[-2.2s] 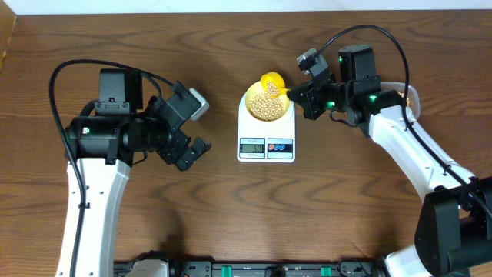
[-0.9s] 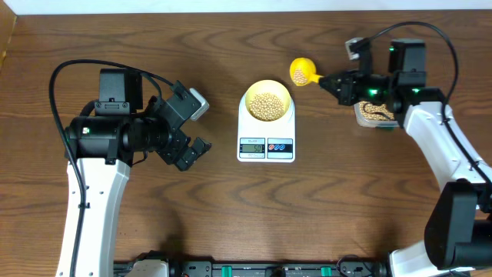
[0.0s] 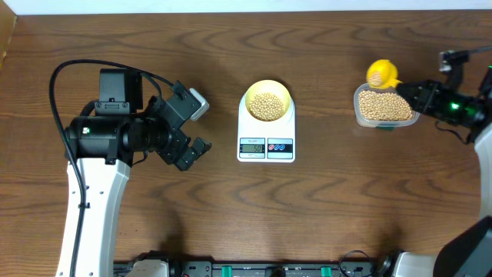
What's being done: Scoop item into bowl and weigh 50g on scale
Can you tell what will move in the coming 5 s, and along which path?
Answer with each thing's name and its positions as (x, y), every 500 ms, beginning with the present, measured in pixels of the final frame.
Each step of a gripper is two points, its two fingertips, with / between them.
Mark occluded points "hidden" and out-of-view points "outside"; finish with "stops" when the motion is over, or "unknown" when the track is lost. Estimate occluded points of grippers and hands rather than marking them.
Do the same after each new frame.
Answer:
yellow scoop: (390, 78) (421, 95) (414, 94) (381, 129) (347, 164) (330, 183) (316, 198) (325, 199) (342, 188) (352, 173) (357, 162)
robot's right gripper: (400, 87)/(400, 87) (423, 104)/(423, 104) (416, 105)/(416, 105) (400, 122)/(400, 122) (353, 169)/(353, 169) (330, 204)/(330, 204) (321, 197)/(337, 214) (327, 193)/(346, 212) (340, 176)/(364, 189) (341, 163)/(364, 165) (335, 179)/(355, 186)

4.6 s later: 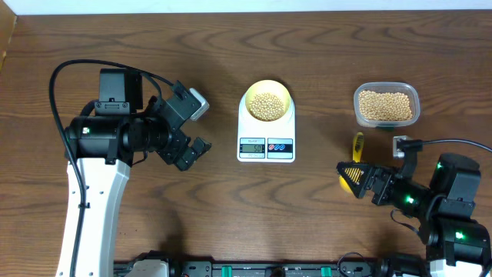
yellow scoop: (354, 170) (357, 160) stops
robot's right gripper: (339, 166)/(360, 168) (334, 184)/(354, 192) (334, 187)/(360, 180) (335, 168)/(362, 136) (320, 174)/(345, 144) (319, 187)/(347, 161) (320, 191)/(350, 166) (324, 189)/(357, 165) (328, 187)/(362, 163) (329, 177)/(365, 157) (335, 169)/(373, 151)

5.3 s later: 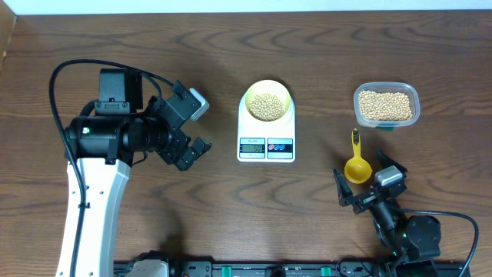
robot's right gripper: (335, 169)/(374, 151) (335, 169)/(374, 151) (335, 169)/(374, 151) (335, 169)/(374, 151) (335, 169)/(374, 151) (346, 162)/(387, 150) stops

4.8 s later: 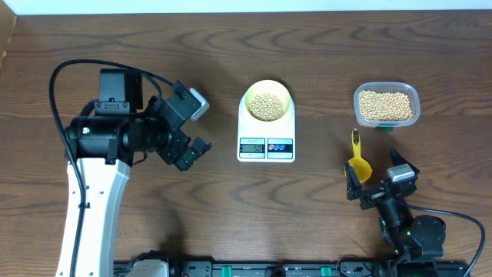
robot's left gripper: (181, 118)/(208, 147) (173, 133)/(204, 166) (161, 192)/(197, 233) (165, 225)/(202, 265) (179, 168)/(217, 196) (158, 152)/(198, 162) (136, 158)/(177, 156) stops

